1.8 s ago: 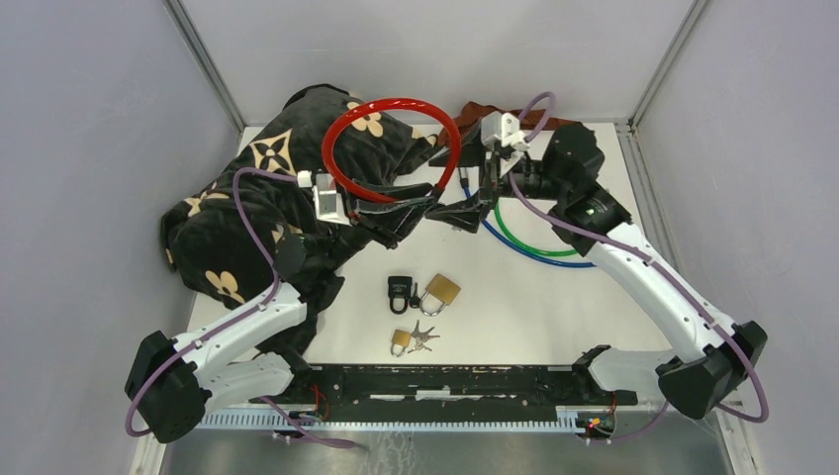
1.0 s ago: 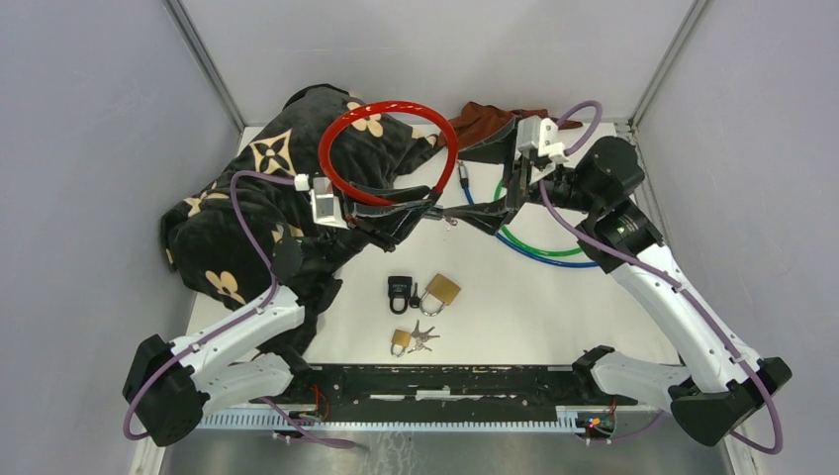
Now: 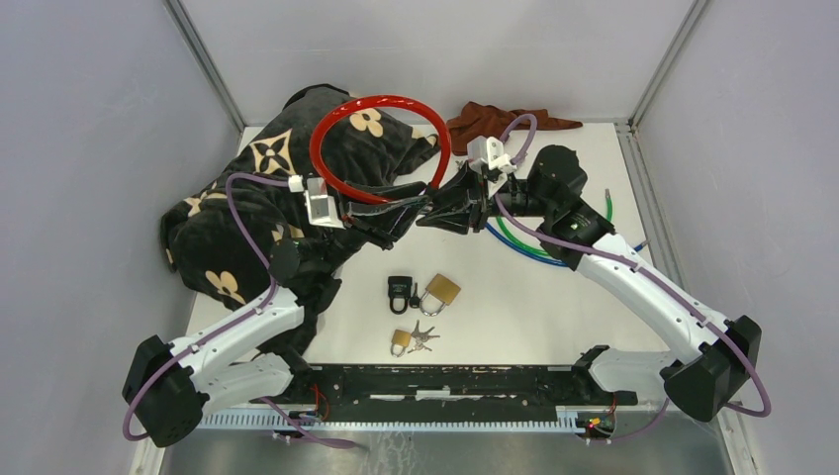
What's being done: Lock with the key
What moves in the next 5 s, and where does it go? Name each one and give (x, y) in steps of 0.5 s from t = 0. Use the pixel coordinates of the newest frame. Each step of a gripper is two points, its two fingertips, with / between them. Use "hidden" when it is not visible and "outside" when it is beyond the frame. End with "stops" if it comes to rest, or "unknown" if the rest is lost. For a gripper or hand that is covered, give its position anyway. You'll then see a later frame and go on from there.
red cable lock: (380, 151) (378, 155) (384, 163) (380, 151) (377, 158) (382, 156) (384, 148) (375, 172) stops
robot's left gripper: (426, 187)/(429, 194) (421, 185)/(425, 196) (419, 190)/(421, 196) (416, 183)/(418, 188) (416, 189)/(419, 194) (414, 181)/(417, 186) stops
robot's right gripper: (418, 216)/(418, 204) (420, 214)/(420, 202) (423, 212)/(422, 199) (425, 218)/(426, 184) (435, 169)/(442, 136) (437, 162)/(439, 157) (433, 175)/(437, 157) (435, 198)/(437, 158) (437, 205)/(436, 175) (437, 201)/(436, 193) (437, 200)/(437, 192)

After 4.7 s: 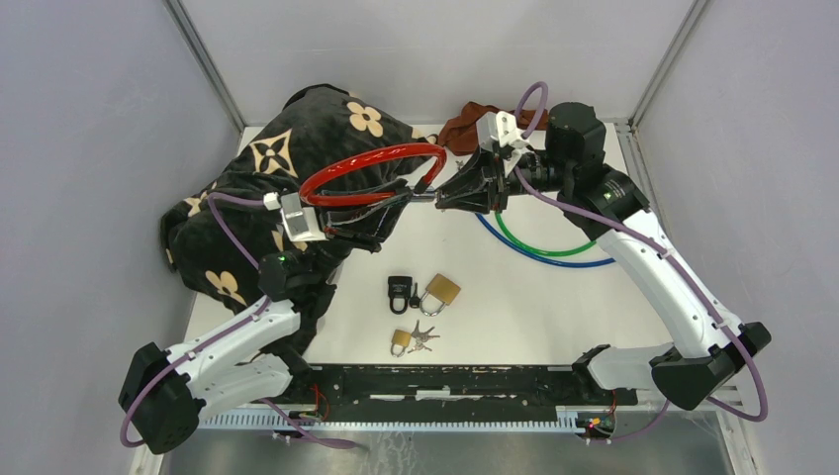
red cable lock: (374, 175) (382, 173) (391, 172) (389, 174) (387, 176) (388, 176) (388, 171) (386, 156) (386, 145) (388, 171) (411, 194)
small silver keys: (443, 202) (446, 205) (448, 209) (447, 209) (446, 210) (446, 209) (445, 207) (444, 203) (443, 200) (464, 203) (490, 200)
robot's left gripper: (406, 184)/(409, 190) (409, 182)/(412, 187) (414, 187)/(417, 193) (414, 188)/(416, 194) (412, 189)/(415, 195) (413, 190)/(415, 195) (413, 190)/(416, 195) (412, 185)/(415, 190) (412, 181)/(415, 185) (421, 193)/(424, 197) (401, 181)/(405, 186)
robot's right gripper: (436, 202)/(435, 194) (437, 208)/(437, 184) (459, 204)/(451, 160) (454, 148)/(462, 114) (464, 171)/(476, 137) (449, 213)/(448, 178) (441, 208)/(440, 202) (439, 202)/(439, 202) (438, 195)/(438, 195) (458, 205)/(458, 205) (486, 202)/(486, 202)

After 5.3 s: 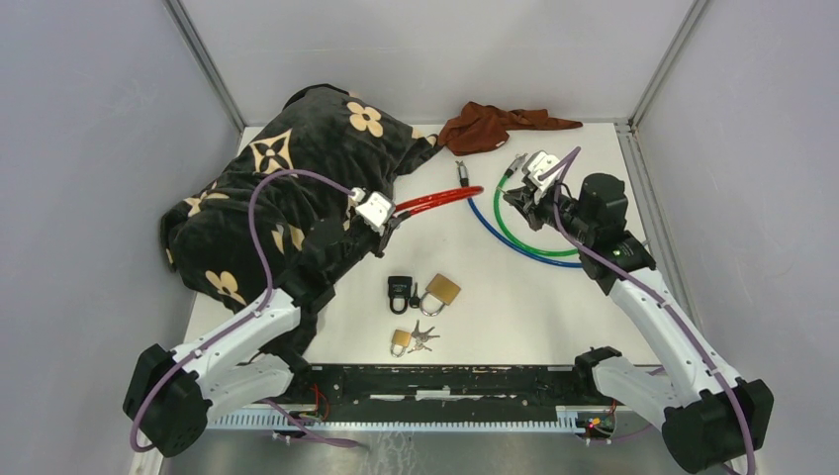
red cable lock: (430, 205) (434, 218) (433, 217) (433, 225) (433, 233) (433, 241) stops
blue cable lock: (535, 235) (535, 235) (535, 235) (535, 235) (535, 235) (535, 235) (535, 235) (534, 234) (525, 225) (515, 216) (512, 203)
small silver keys: (505, 196) (508, 200) (479, 213) (467, 225) (456, 238) (446, 249) (446, 249) (446, 249) (446, 249) (446, 249) hidden
small silver keys: (460, 164) (460, 164) (460, 164) (460, 164) (460, 164) (460, 164) (460, 164) (461, 162) (475, 143) (489, 124) (493, 103)
robot's left gripper: (395, 213)/(399, 216) (393, 211)/(396, 215) (398, 209)/(400, 214) (395, 217)/(398, 250) (379, 209)/(403, 239) (357, 228)/(387, 242) (353, 239)/(382, 249) (353, 236)/(381, 247) (360, 237)/(382, 247) (450, 224)/(470, 242) (487, 219)/(508, 235)
robot's right gripper: (507, 193)/(507, 193) (510, 200)/(510, 200) (483, 207)/(483, 207) (434, 219)/(434, 219) (434, 239)/(445, 229) (494, 216)/(504, 209) (482, 220)/(490, 214) (488, 230)/(492, 227) (484, 212)/(484, 212) (480, 189)/(480, 189) (480, 189)/(480, 189)

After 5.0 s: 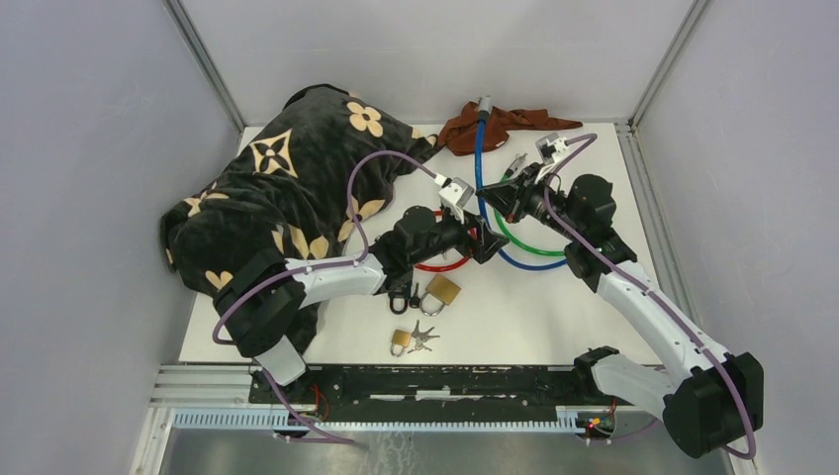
blue cable lock: (511, 203) (518, 201) (501, 226) (477, 257) (458, 282) (459, 272) (466, 249) (497, 233) (492, 218) (488, 215) (485, 212)
small silver keys: (488, 101) (565, 134) (547, 215) (504, 309) (470, 386) (474, 377) (461, 359) (489, 314) (456, 313) (455, 298) (456, 281)
robot's left gripper: (485, 220)/(508, 237) (487, 211)/(489, 213) (466, 200)/(466, 202) (466, 241)/(466, 242) (462, 252)/(462, 254) (458, 249)/(458, 250) (438, 232)/(439, 260) (411, 248)/(422, 281) (433, 257)/(449, 283) (443, 264)/(455, 278) (445, 267)/(449, 271)
robot's right gripper: (480, 189)/(480, 189) (485, 202)/(496, 188) (494, 286)/(491, 248) (482, 219)/(495, 189) (466, 229)/(476, 201) (467, 216)/(468, 212) (491, 189)/(493, 185) (514, 180)/(517, 176) (525, 175)/(528, 171) (522, 180)/(526, 177) (517, 181)/(521, 178)

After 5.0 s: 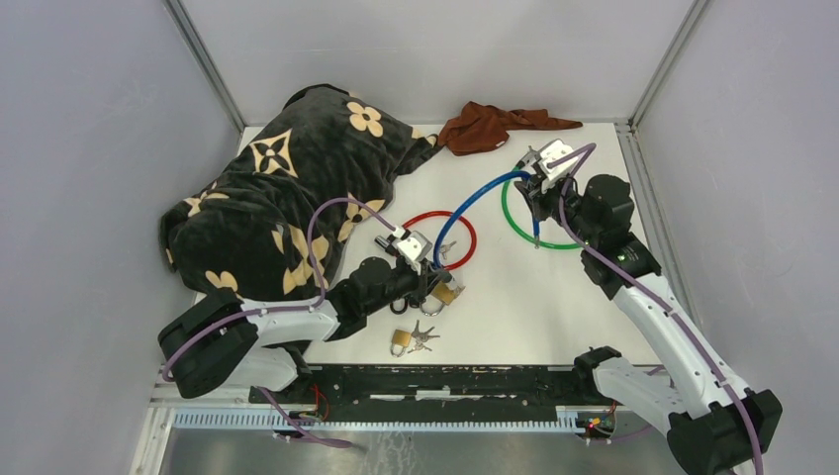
blue cable lock: (485, 213) (491, 202) (482, 187) (470, 173) (465, 171) (464, 172) (462, 174) (461, 175) (456, 175) (428, 166) (417, 156)
small silver keys: (455, 285) (464, 228) (460, 205) (451, 191) (454, 199) (456, 206) (455, 206) (449, 208) (445, 207) stops
robot's left gripper: (445, 268)/(448, 270) (456, 231)/(456, 231) (434, 215)/(434, 215) (415, 186)/(415, 186) (415, 191)/(415, 191) (413, 190)/(413, 190) (413, 190)/(413, 190) (413, 191)/(413, 191) (411, 188)/(411, 188) stops
robot's right gripper: (517, 181)/(521, 178) (513, 154)/(516, 151) (518, 136)/(521, 131) (476, 123)/(479, 118) (478, 118)/(481, 112) (478, 121)/(481, 116) (475, 126)/(478, 121) (475, 130)/(477, 126) (475, 136)/(478, 131) (453, 148)/(458, 139) (437, 150)/(438, 148)

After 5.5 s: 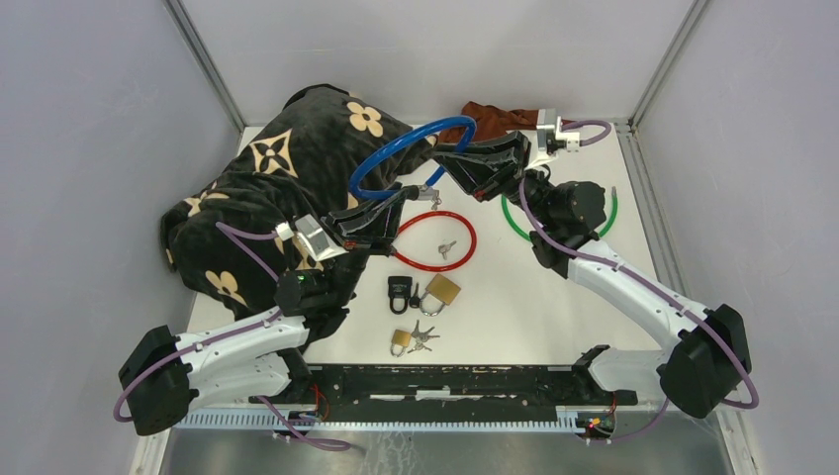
blue cable lock: (412, 159) (414, 181) (414, 181) (414, 181) (414, 180) (411, 175) (408, 170) (407, 166) (416, 173) (421, 175) (400, 156)
small silver keys: (437, 201) (435, 197) (442, 199) (442, 198) (442, 196) (442, 194) (443, 191) (444, 190) (454, 196) (463, 201) (472, 205)
robot's left gripper: (404, 186)/(404, 186) (406, 188)/(406, 188) (404, 188)/(404, 188) (404, 188)/(404, 188) (404, 188)/(404, 188) (404, 187)/(404, 187) (402, 178)/(402, 178) (400, 172)/(400, 172) (410, 179)/(410, 179) (398, 177)/(398, 177) (389, 178)/(389, 178)
robot's right gripper: (433, 154)/(434, 149) (416, 188)/(424, 159) (438, 214)/(442, 169) (441, 207)/(440, 182) (440, 203)/(439, 187) (436, 194)/(436, 193) (440, 191)/(441, 190) (434, 188)/(434, 187) (448, 196)/(449, 195) (471, 203)/(471, 203) (483, 203)/(483, 203)

